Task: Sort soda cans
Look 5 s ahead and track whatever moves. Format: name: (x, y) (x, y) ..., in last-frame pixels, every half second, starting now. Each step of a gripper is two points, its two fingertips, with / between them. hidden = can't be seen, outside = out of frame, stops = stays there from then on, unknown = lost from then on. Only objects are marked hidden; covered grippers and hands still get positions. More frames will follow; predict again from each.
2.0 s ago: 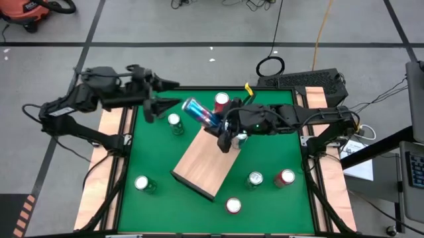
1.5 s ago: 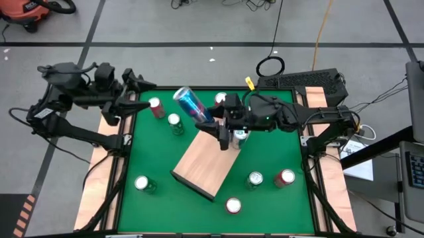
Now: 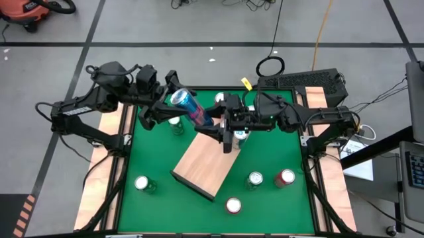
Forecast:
blue and silver Red Bull can: (191, 110) (191, 110) (191, 111) (189, 113) (187, 119) (197, 122) (203, 124) (206, 125) (209, 126) stops
robot's left gripper: (195, 93)/(186, 110) (195, 98)/(186, 114) (195, 101)/(187, 114) (189, 103)/(182, 116) (189, 110)/(184, 123) (203, 111)/(199, 124) (209, 118)/(206, 129) (213, 119)/(210, 130) (215, 121)/(212, 131) (217, 121)/(214, 132) (218, 118)/(215, 132)
robot's right gripper: (195, 127)/(197, 114) (195, 126)/(196, 114) (195, 126)/(197, 112) (196, 128)/(202, 113) (208, 130)/(215, 117) (221, 127)/(226, 113) stops

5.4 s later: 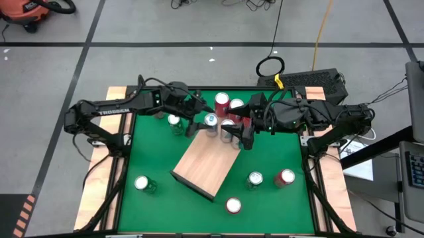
robot's left gripper: (215, 113)/(212, 128) (195, 112)/(195, 127) (199, 123)/(199, 133) (202, 128)/(203, 136) (204, 128)/(205, 135) (208, 132)/(208, 138) (210, 132)/(210, 138) (211, 131)/(211, 138) (209, 138)/(208, 144) (204, 147)/(204, 153) (202, 156)/(202, 162)
robot's right gripper: (221, 125)/(227, 112) (221, 126)/(227, 111) (221, 126)/(227, 111) (222, 126)/(228, 112) (222, 126)/(228, 112) (222, 126)/(228, 112) (222, 126)/(228, 112) (222, 126)/(228, 112) (222, 126)/(228, 113) (237, 153)/(242, 138) (265, 178)/(269, 161)

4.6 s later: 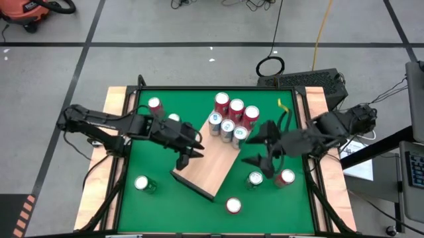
green Sprite can: (176, 124) (176, 124) (176, 124) (176, 124) (176, 124) (176, 124) (176, 124) (176, 124) (176, 124) (171, 126) (165, 136)
robot's left gripper: (204, 150)/(204, 156) (202, 155)/(203, 161) (201, 155)/(202, 162) (185, 144)/(186, 151) (165, 129)/(169, 136) (161, 118)/(169, 127) (165, 115)/(177, 125) (169, 114)/(179, 125) (171, 117)/(180, 127) (168, 120)/(175, 128) (160, 127)/(164, 137)
robot's right gripper: (241, 160)/(245, 144) (267, 179)/(271, 162) (261, 186)/(266, 169) (251, 189)/(260, 176) (254, 187)/(261, 173) (254, 185)/(262, 170) (253, 185)/(260, 172) (253, 185)/(260, 172) (253, 185)/(261, 172) (250, 187)/(258, 174) (245, 187)/(252, 174)

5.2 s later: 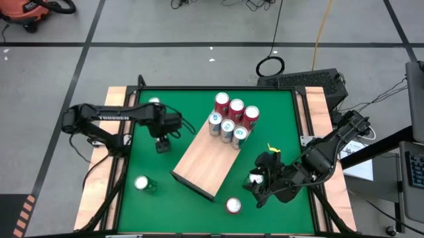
green Sprite can: (146, 184) (146, 184) (146, 184) (146, 184) (146, 184) (146, 184) (146, 184) (142, 180) (141, 173) (155, 160) (170, 153)
robot's left gripper: (161, 133)/(164, 144) (163, 136)/(166, 151) (144, 141)/(151, 156) (140, 156)/(140, 174) (140, 171)/(140, 189) (141, 173)/(143, 190) (145, 179)/(146, 192) (136, 176)/(137, 189) (137, 164)/(138, 178) (148, 151)/(148, 162) (164, 134)/(165, 143)
robot's right gripper: (243, 186)/(250, 173) (242, 185)/(249, 172) (242, 185)/(249, 172) (242, 185)/(249, 172) (242, 185)/(249, 172) (242, 185)/(250, 172) (242, 185)/(249, 172) (233, 189)/(238, 175) (218, 176)/(223, 160) (212, 163)/(218, 145) (209, 155)/(215, 135)

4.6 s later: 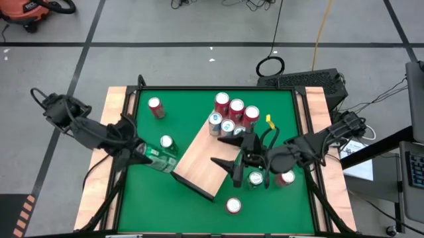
green Sprite can: (158, 158) (172, 152) (187, 146) (202, 139) (203, 139) (203, 140) (200, 144) (198, 151) (200, 152) (201, 154) (202, 159)
robot's left gripper: (151, 149)/(152, 160) (168, 132)/(169, 140) (189, 134)/(192, 141) (193, 133)/(196, 139) (194, 133)/(197, 139) (193, 124)/(195, 136) (184, 115)/(178, 141) (182, 136)/(172, 163) (192, 138)/(185, 162) (198, 142)/(191, 163) (198, 148)/(191, 167)
robot's right gripper: (211, 159)/(217, 141) (208, 154)/(214, 134) (207, 152)/(214, 128) (204, 153)/(210, 129) (201, 151)/(207, 132) (202, 149)/(208, 132) (200, 156)/(202, 143) (203, 162)/(201, 153) (205, 159)/(203, 155) (207, 160)/(205, 158) (207, 161)/(205, 158)

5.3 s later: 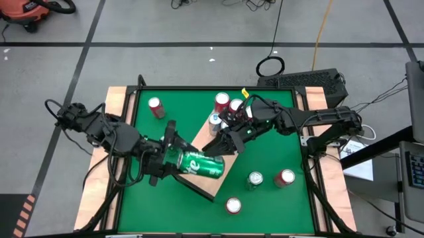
green Sprite can: (201, 164) (200, 162) (212, 159) (219, 157) (220, 157) (221, 155) (218, 148) (215, 139) (209, 126) (207, 114) (207, 110)
robot's left gripper: (197, 153)/(190, 171) (196, 150)/(190, 171) (207, 138)/(206, 157) (213, 149)/(213, 165) (213, 147)/(215, 162) (213, 147)/(218, 158) (213, 146)/(219, 159) (199, 124)/(200, 141) (193, 115)/(193, 137) (201, 113)/(207, 135) (206, 108)/(214, 127)
robot's right gripper: (204, 156)/(202, 152) (210, 145)/(210, 130) (214, 158)/(220, 135) (212, 170)/(219, 149) (215, 166)/(223, 145) (214, 166)/(220, 148) (212, 163)/(219, 147) (209, 159)/(217, 145) (200, 129)/(210, 115) (199, 115)/(209, 103) (199, 112)/(209, 100)

